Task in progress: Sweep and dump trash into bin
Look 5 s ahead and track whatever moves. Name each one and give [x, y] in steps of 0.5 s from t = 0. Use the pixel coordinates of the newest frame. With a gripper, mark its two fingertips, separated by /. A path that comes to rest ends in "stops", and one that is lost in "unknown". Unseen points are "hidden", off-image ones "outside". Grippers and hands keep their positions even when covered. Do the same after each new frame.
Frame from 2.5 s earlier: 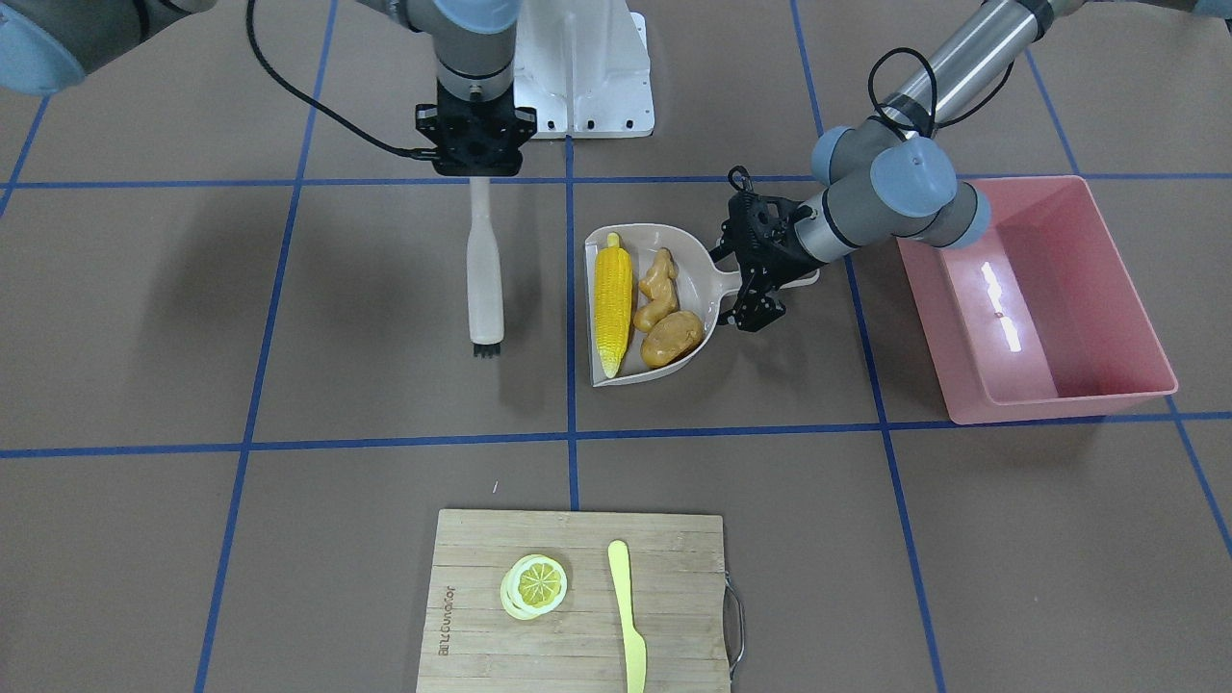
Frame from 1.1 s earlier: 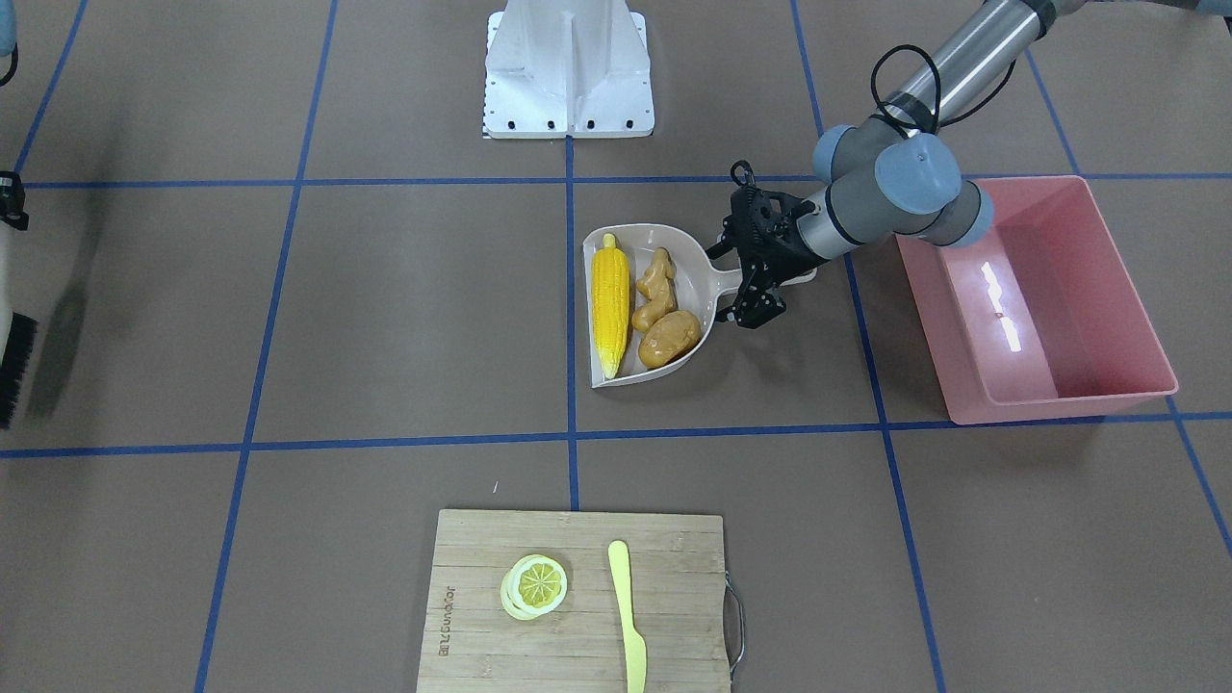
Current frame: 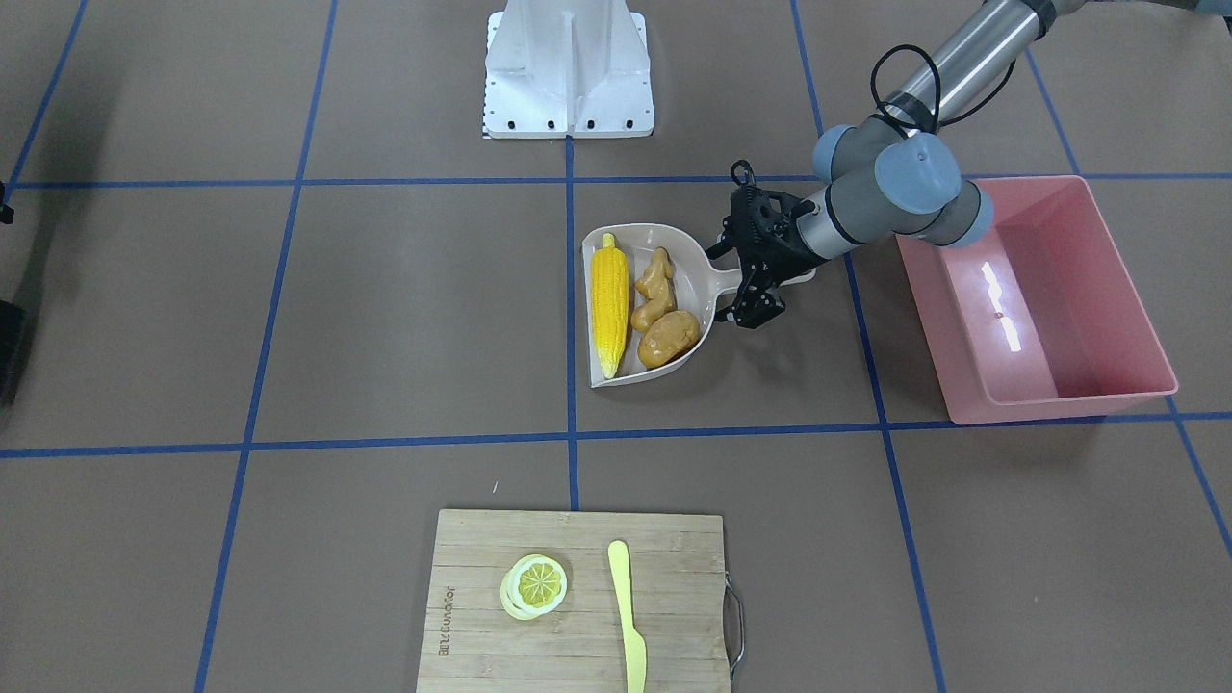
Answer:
robot's left gripper: [713, 319]/[704, 262] [712, 321]/[705, 264] [714, 322]/[706, 265] [716, 324]/[708, 268] [718, 329]/[713, 274] [712, 330]/[705, 273] [713, 331]/[704, 274] [725, 339]/[714, 282] [736, 348]/[723, 290] stops
robot's right gripper: [13, 214]/outside [13, 216]/outside [23, 211]/outside [28, 196]/outside [17, 190]/outside outside outside outside outside outside outside

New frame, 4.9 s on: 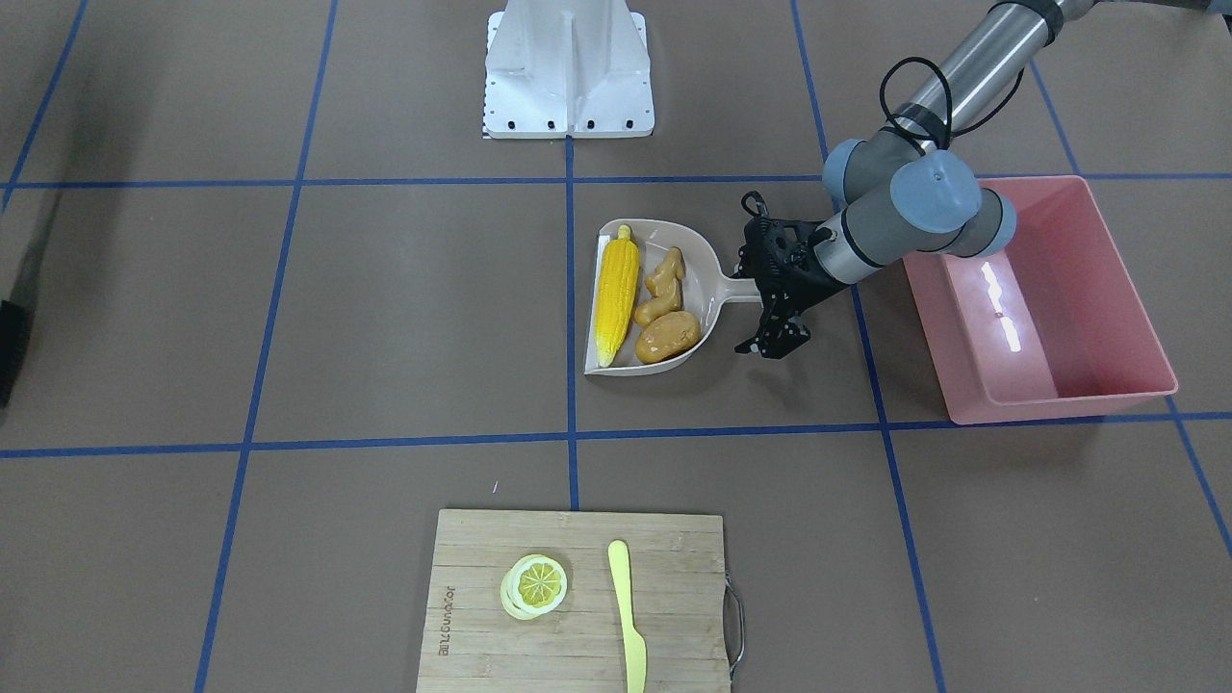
white dustpan: [666, 296] [666, 296] [666, 298] [668, 310] [669, 322] stops
yellow corn cob: [616, 295] [617, 295] [618, 296] [619, 310] [619, 324] stops
tan ginger root: [660, 285] [660, 285] [660, 286] [660, 298] [660, 310] stops
brown potato: [668, 337] [669, 337] [670, 338] [673, 351] [676, 364] stops
robot's left gripper: [737, 351]/[724, 293] [738, 351]/[724, 293] [738, 352]/[725, 295] [739, 353]/[725, 294] [730, 344]/[722, 307] [727, 327]/[726, 326] [736, 349]/[724, 294] [735, 350]/[722, 291] [735, 350]/[721, 291] [723, 334]/[717, 309] [719, 320]/[719, 320]

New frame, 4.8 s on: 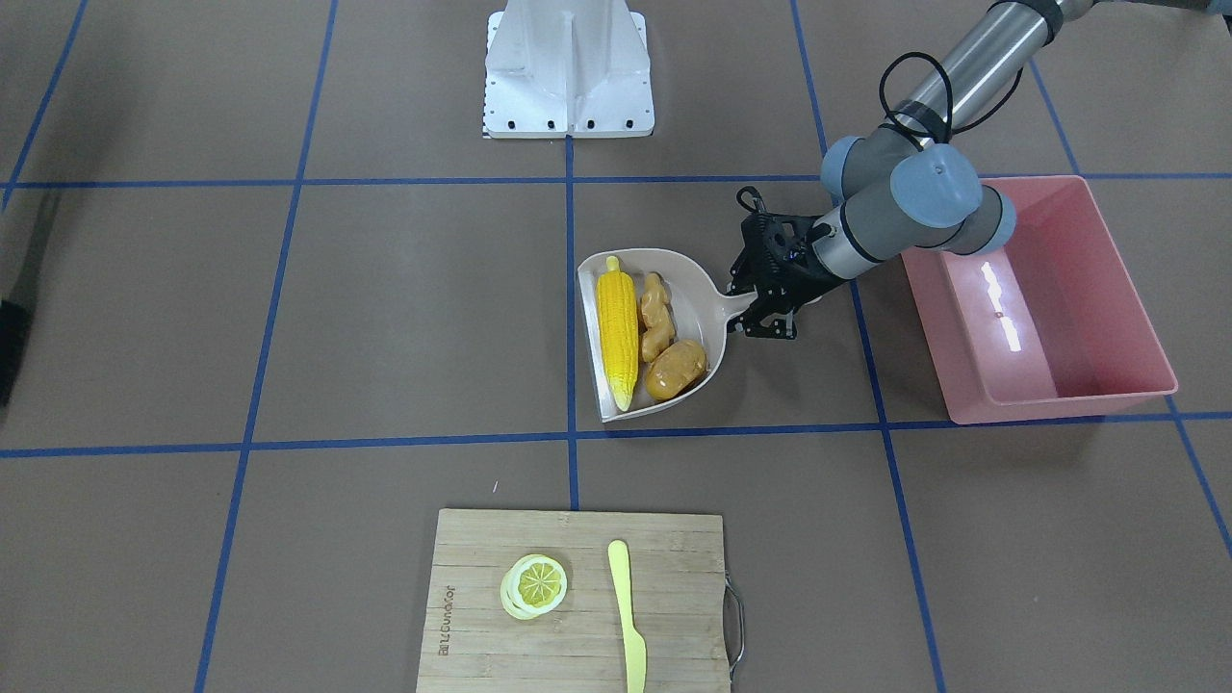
white dustpan: [668, 329] [682, 325] [696, 321] [744, 311] [882, 285] [1020, 260] [1096, 244] [1121, 235] [1146, 228] [1167, 233] [1182, 244]
yellow corn cob: [618, 333] [633, 330] [648, 327] [699, 319] [846, 297] [993, 275] [1077, 261] [1109, 253] [1140, 247] [1159, 248] [1165, 260]
tan ginger root: [654, 316] [671, 312] [688, 309] [738, 299] [871, 272] [1005, 245] [1081, 228] [1110, 220] [1138, 212] [1157, 216] [1172, 229]
brown potato: [674, 370] [694, 367] [713, 365] [770, 354] [924, 321] [1078, 287] [1163, 266] [1192, 256] [1220, 246] [1230, 241] hidden
robot's left gripper: [720, 321]/[720, 321] [715, 315]/[715, 315] [719, 306]/[719, 306] [810, 308]/[810, 308] [954, 291]/[954, 291] [1085, 235]/[1085, 235] [1141, 182]/[1141, 182] [1167, 179]/[1167, 179] [1178, 184]/[1178, 184] [1201, 188]/[1201, 188] outside

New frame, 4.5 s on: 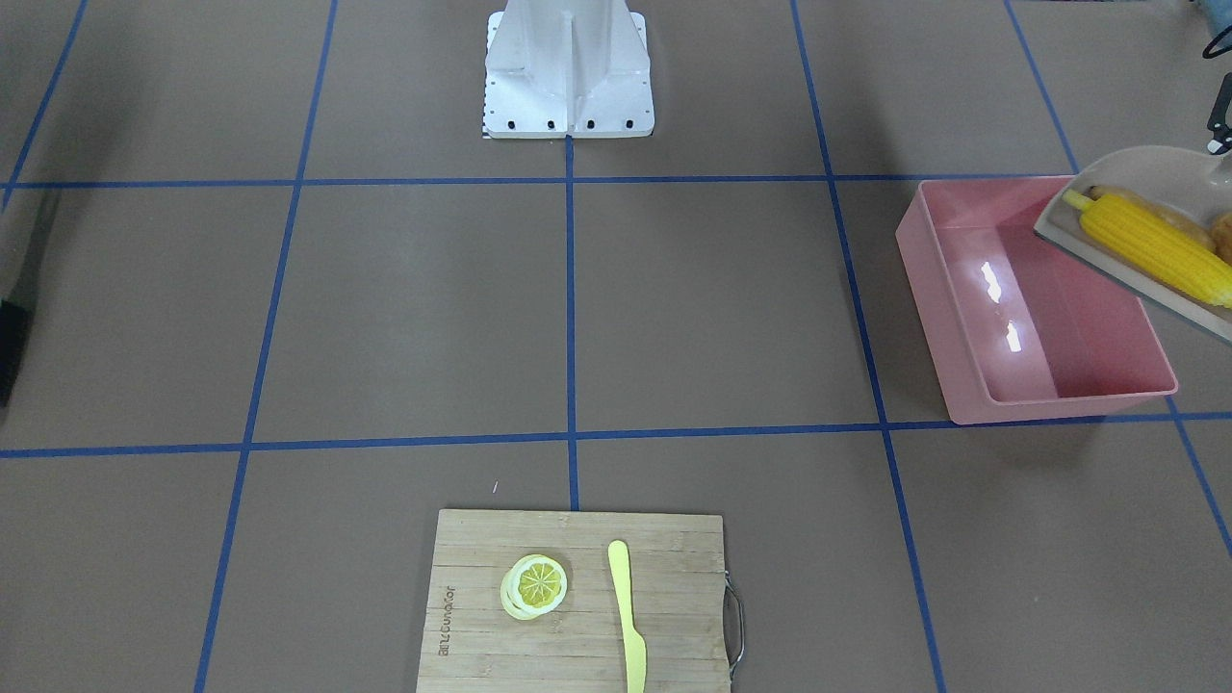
white dustpan: [1167, 233] [1182, 244] [1198, 254] [1211, 263] [1218, 266] [1220, 270] [1172, 280] [1124, 289] [969, 296] [757, 301] [692, 300]
yellow corn cob: [1159, 248] [1165, 260] [1172, 272] [1151, 288] [1059, 313] [976, 335] stops
tan ginger root: [1157, 216] [1172, 229] [1187, 242] [1166, 255] [1053, 267] [951, 277] stops
brown potato: [1230, 241] hidden hidden hidden hidden [1061, 333] [1065, 348] [1069, 362] stops
robot's left gripper: [1200, 188]/[1200, 188] outside outside outside outside outside outside [1220, 241]/[1220, 241] [1000, 268]/[1000, 268] [804, 283]/[804, 283] [709, 281]/[709, 281]

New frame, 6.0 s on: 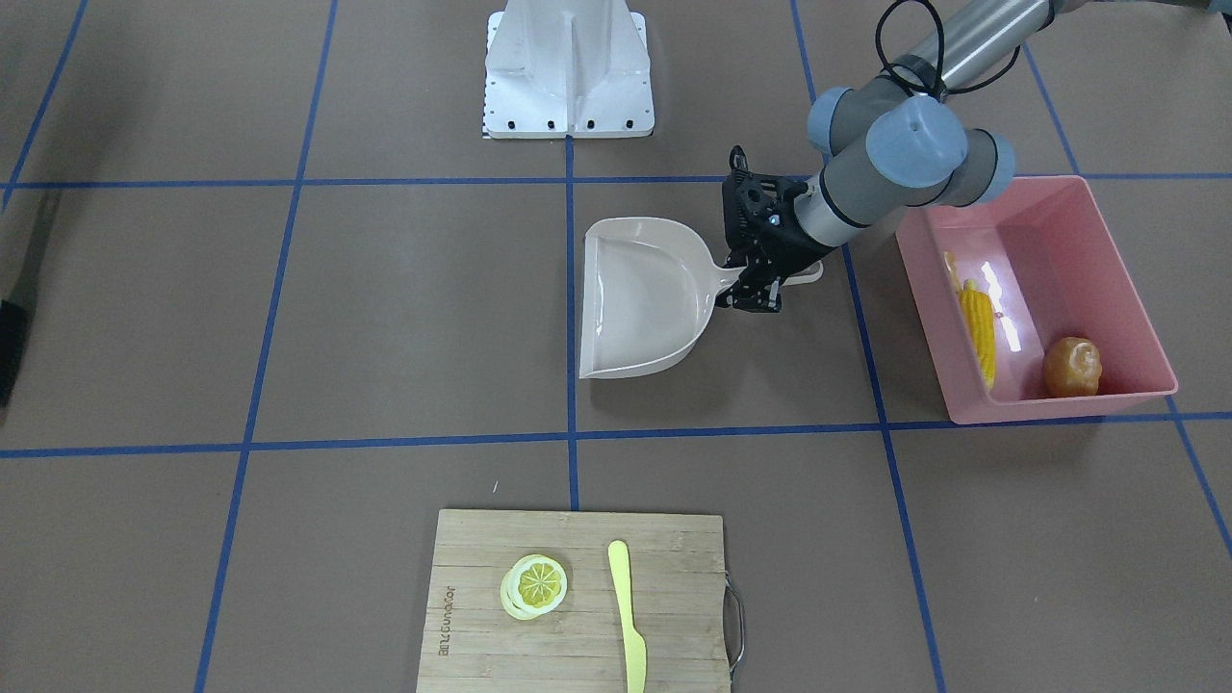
robot's left gripper: [717, 296]/[717, 296] [724, 299]/[724, 299] [719, 298]/[719, 298] [712, 295]/[712, 295] [707, 295]/[707, 295] [700, 326]/[702, 286] [711, 329]/[710, 273] [764, 326]/[750, 267] [906, 371]/[857, 304] [1164, 404]/[1075, 353] outside/[1199, 303]

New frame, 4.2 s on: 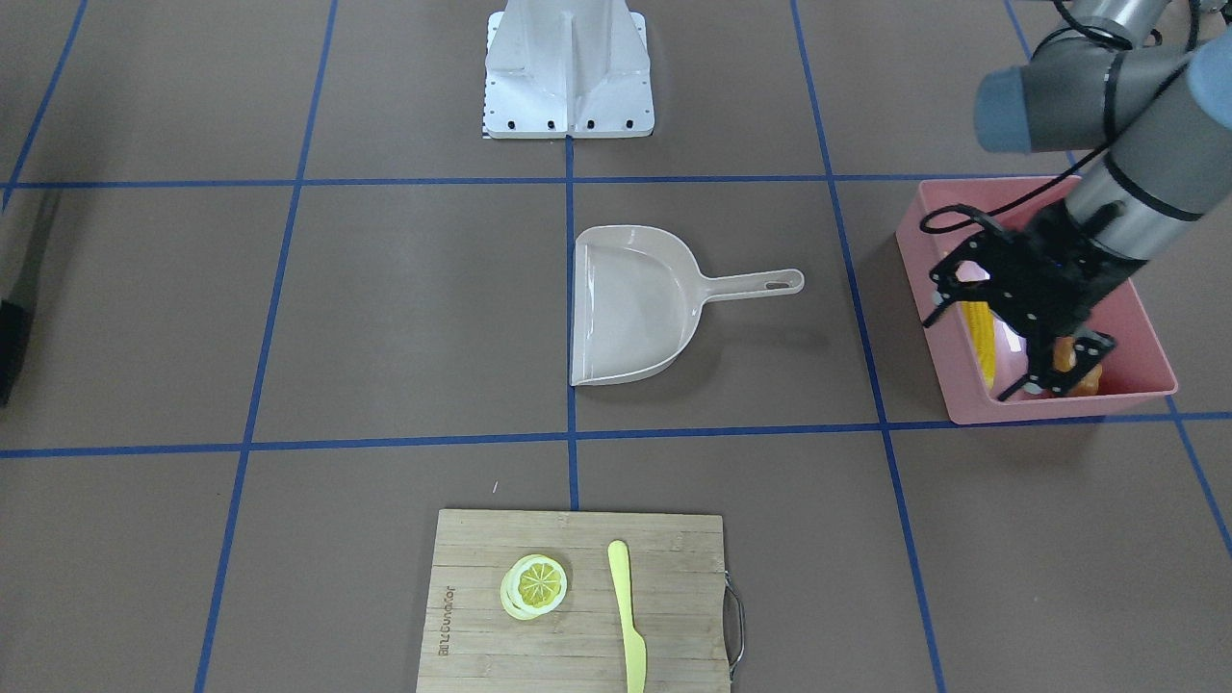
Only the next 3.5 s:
robot's left gripper: [1020, 396]/[951, 332] outside/[1147, 342] outside/[1212, 272] outside outside outside stops

